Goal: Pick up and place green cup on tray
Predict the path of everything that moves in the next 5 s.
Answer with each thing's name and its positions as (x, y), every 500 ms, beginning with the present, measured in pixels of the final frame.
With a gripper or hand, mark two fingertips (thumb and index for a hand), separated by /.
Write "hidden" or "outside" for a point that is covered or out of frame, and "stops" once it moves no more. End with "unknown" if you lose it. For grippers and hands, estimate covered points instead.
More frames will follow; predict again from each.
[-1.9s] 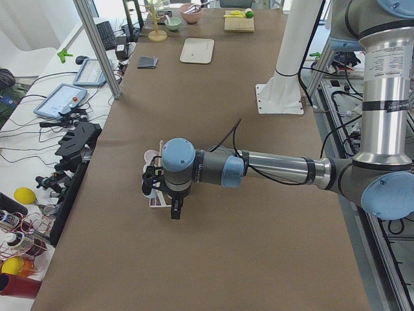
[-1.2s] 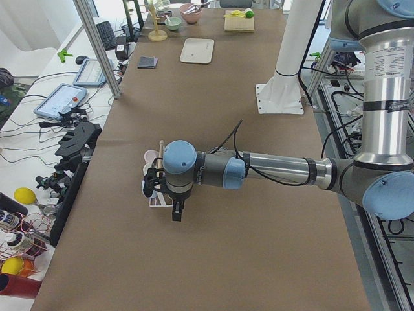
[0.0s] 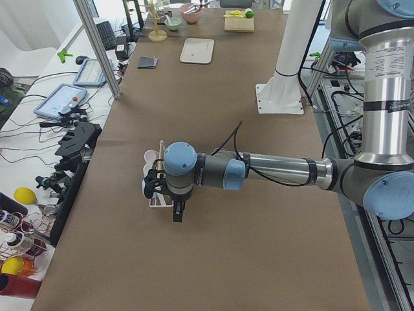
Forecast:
robot's left gripper: (179, 216)/(183, 193) (178, 216)/(182, 192) (175, 213)/(180, 190) (167, 204)/(175, 182) (156, 199)/(167, 178) (143, 183)/(157, 165) (145, 158)/(161, 146) (151, 156)/(168, 149) (162, 158)/(180, 154) (168, 157)/(186, 158) (161, 147)/(180, 156)
robot's right gripper: (202, 7)/(203, 2) (202, 7)/(202, 2) (202, 7)/(203, 2) (201, 8)/(201, 3) (200, 8)/(201, 3) (202, 8)/(201, 3) (202, 9)/(201, 3) (197, 16)/(197, 10) (192, 28)/(193, 22) (188, 34)/(191, 29) (192, 37)/(195, 32)

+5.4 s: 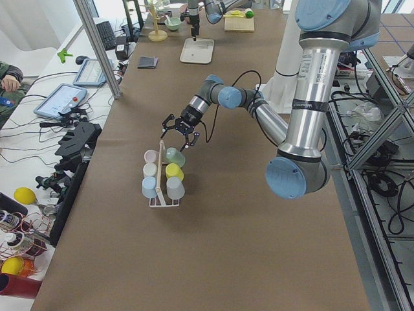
cream tray: (197, 51) (197, 51) (197, 51) (197, 51) (196, 51) (195, 51) (192, 51) (193, 61) (197, 78) (199, 89) (201, 97)
person's hand: (17, 84)/(14, 90) (28, 80)/(27, 87) (31, 79)/(30, 86) stops
robot's left gripper: (162, 139)/(180, 152) (172, 135)/(185, 148) (175, 136)/(187, 149) (174, 142)/(185, 154) (175, 147)/(184, 159) (174, 148)/(182, 160) (173, 149)/(181, 162) (172, 152)/(180, 164) stops
robot's right gripper: (196, 41)/(199, 36) (201, 41)/(203, 37) (203, 41)/(205, 38) (203, 41)/(205, 38) (204, 41)/(205, 39) (204, 40)/(204, 40) (200, 38)/(200, 37) (196, 45)/(196, 45) (199, 63)/(199, 63) (203, 75)/(204, 75) (205, 79)/(205, 79)

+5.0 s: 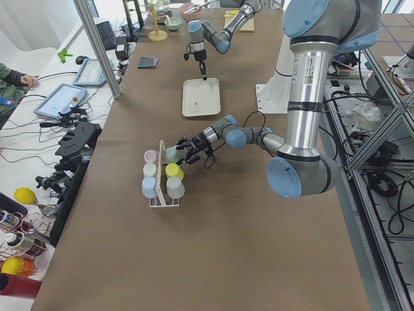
green cup: (173, 155) (172, 154) (172, 153) (172, 152) (172, 149) (171, 137) (170, 123) (170, 109) (172, 101) (174, 93) (179, 86)
person's hand: (33, 78)/(32, 86) (34, 79)/(32, 87) (32, 80)/(32, 86) (29, 82)/(32, 86) (27, 83)/(32, 86) outside outside outside outside (5, 81)/(1, 86) (8, 84)/(3, 90)
robot's left gripper: (171, 154)/(177, 164) (170, 153)/(176, 163) (170, 151)/(175, 162) (169, 149)/(175, 159) (170, 146)/(176, 157) (169, 132)/(174, 143) (167, 118)/(172, 130) (167, 106)/(171, 118) (168, 97)/(171, 110) (172, 88)/(174, 101) (176, 80)/(180, 91)
robot's right gripper: (205, 79)/(205, 79) (206, 81)/(206, 81) (206, 82)/(206, 81) (197, 71)/(198, 67) (188, 50)/(190, 46) (195, 21)/(196, 16) (204, 10)/(205, 5) stops

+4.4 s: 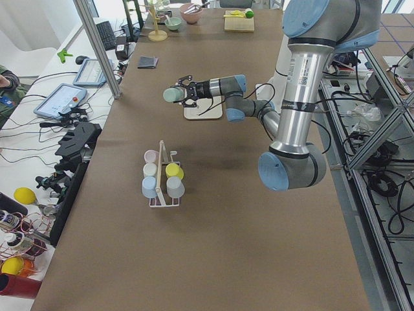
green cup: (173, 95) (178, 87) (186, 83) (195, 80) (201, 80) (201, 84) (201, 89) (202, 93) (203, 96) stops
person's hand: (5, 80)/(1, 86) (7, 84)/(2, 90) (15, 86)/(11, 92) (23, 88)/(20, 95) (28, 89)/(25, 97) (28, 89)/(25, 97) (28, 89)/(25, 97) outside outside outside outside
robot's left gripper: (171, 89)/(173, 102) (175, 81)/(179, 93) (181, 76)/(187, 85) (191, 71)/(200, 76) (197, 78)/(207, 76) (197, 84)/(206, 80) (196, 90)/(206, 87) (198, 92)/(207, 89) (199, 94)/(208, 91) (197, 95)/(208, 91) (194, 95)/(207, 90)

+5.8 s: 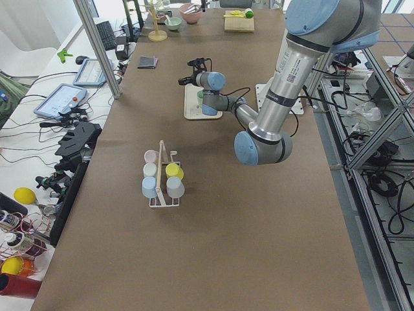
robot's left gripper: (179, 81)/(192, 77) (158, 95)/(171, 94) (138, 111)/(151, 114) (131, 116)/(144, 119) (128, 123)/(143, 120) (144, 152)/(156, 137) (168, 186)/(173, 165) (195, 219)/(199, 195) (204, 229)/(207, 204) stops

